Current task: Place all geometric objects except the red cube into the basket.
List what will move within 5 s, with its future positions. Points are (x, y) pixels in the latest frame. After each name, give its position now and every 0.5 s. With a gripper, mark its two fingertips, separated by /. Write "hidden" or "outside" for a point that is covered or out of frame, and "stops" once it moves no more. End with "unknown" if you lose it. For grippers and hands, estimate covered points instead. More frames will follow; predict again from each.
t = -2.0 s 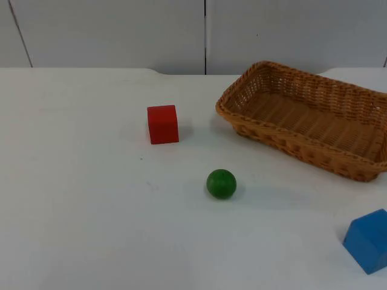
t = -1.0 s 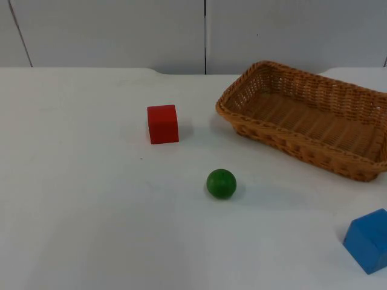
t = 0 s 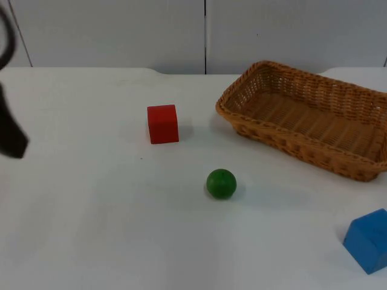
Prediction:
green ball: (221, 184) (221, 184) (223, 185) (226, 172) (230, 138) (233, 106) (237, 89) hidden hidden (338, 144) (321, 139)
left gripper: (0, 148)/(21, 157) (98, 131)/(164, 153) (189, 158)/(241, 193) (206, 168)/(250, 203) (210, 137)/(244, 164) (214, 108)/(241, 129) (226, 89)/(255, 109) (259, 77)/(289, 97) (254, 77)/(296, 103) (249, 77)/(303, 110) (250, 70)/(313, 99)

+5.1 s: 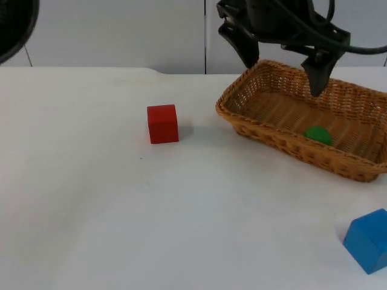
blue cube: (374, 241) (374, 241) (374, 241) (374, 241) (374, 241) (374, 241) (374, 241) (374, 241) (378, 219) (386, 175) hidden
left gripper: (250, 68)/(315, 96) (215, 107)/(280, 141) (96, 132)/(170, 151) (10, 144)/(74, 149) (0, 146)/(35, 149) outside outside outside outside outside outside
right gripper: outside outside outside outside outside outside outside (348, 245)/(386, 219) (345, 231)/(386, 207) (365, 176)/(386, 161) outside

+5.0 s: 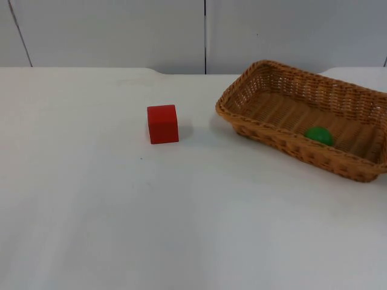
blue cube: hidden (385, 95) (375, 106) (362, 121) (357, 126) stops
right gripper: outside (368, 96)/(386, 86) (361, 79)/(386, 68) (353, 58)/(386, 45) outside outside outside outside outside outside outside

